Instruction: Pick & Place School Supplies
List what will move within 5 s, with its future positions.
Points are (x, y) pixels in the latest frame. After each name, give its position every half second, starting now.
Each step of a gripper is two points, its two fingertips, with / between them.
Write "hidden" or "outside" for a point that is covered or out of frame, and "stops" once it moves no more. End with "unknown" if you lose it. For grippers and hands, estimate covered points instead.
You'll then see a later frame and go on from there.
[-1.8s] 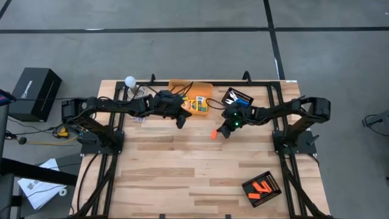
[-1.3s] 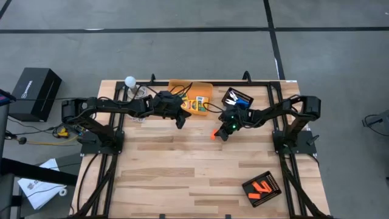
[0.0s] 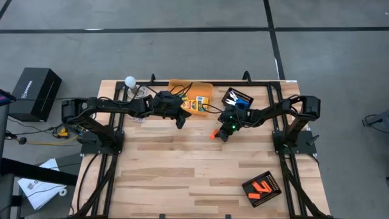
robot's right gripper: (217, 138)/(217, 138) (218, 137)/(218, 137) (218, 137)/(218, 137) (217, 137)/(217, 137) (216, 137)/(216, 137) (216, 136)/(216, 136) (219, 147)/(219, 147) (219, 150)/(219, 150) (247, 177)/(247, 177) (246, 155)/(246, 155) (244, 128)/(244, 125)

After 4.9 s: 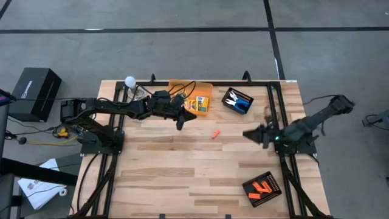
orange eraser: (215, 134) (215, 134) (215, 134) (215, 134) (215, 134) (215, 134) (215, 134) (215, 134) (215, 134) (217, 135) (224, 135)
robot's left gripper: (196, 117)/(197, 117) (196, 116)/(197, 118) (196, 114)/(196, 116) (186, 97)/(188, 99) (174, 87)/(176, 89) (174, 88)/(176, 90) (174, 88)/(176, 90) (174, 88)/(176, 90) (174, 88)/(176, 90) (174, 88)/(176, 90) (176, 90)/(178, 92)
robot's right gripper: (243, 136)/(243, 134) (239, 117)/(240, 109) (221, 121)/(218, 115) (219, 127)/(216, 122) (218, 131)/(215, 126) (218, 134)/(215, 130) (215, 133)/(212, 129) (215, 135)/(212, 132) (217, 138)/(215, 134) (217, 137)/(215, 135) (217, 134)/(217, 134)

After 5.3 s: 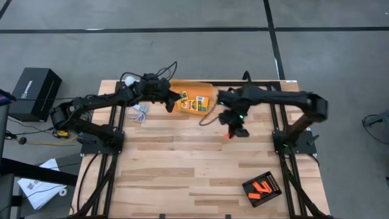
orange eraser: (229, 136) (254, 173) (257, 183) (256, 187) stops
robot's left gripper: (180, 95)/(181, 97) (185, 100)/(186, 102) (189, 106)/(190, 108) (190, 103)/(191, 105) (185, 96)/(186, 98) (157, 79)/(157, 81) (137, 93)/(136, 96) (128, 102)/(127, 105) (148, 113)/(147, 115) (156, 119)/(156, 121) (159, 122)/(159, 124)
robot's right gripper: (229, 137)/(229, 136) (254, 173)/(254, 173) (259, 188)/(260, 188) (257, 191)/(258, 186) (257, 194)/(259, 189) (259, 170)/(251, 164) (278, 144)/(268, 133) (277, 141)/(270, 131) (262, 153)/(255, 143) (256, 157)/(249, 148) (258, 162)/(251, 154)

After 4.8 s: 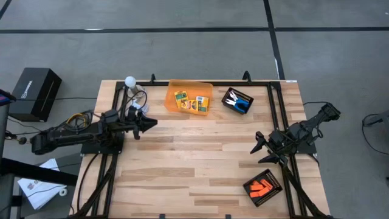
robot's left gripper: (158, 121)/(158, 123) (158, 123)/(158, 124) (142, 117)/(141, 120) (142, 122)/(140, 124) (147, 123)/(145, 126) (155, 128)/(155, 129) stops
robot's right gripper: (258, 162)/(251, 154) (258, 162)/(251, 154) (247, 141)/(244, 133) (246, 138)/(243, 130) stops

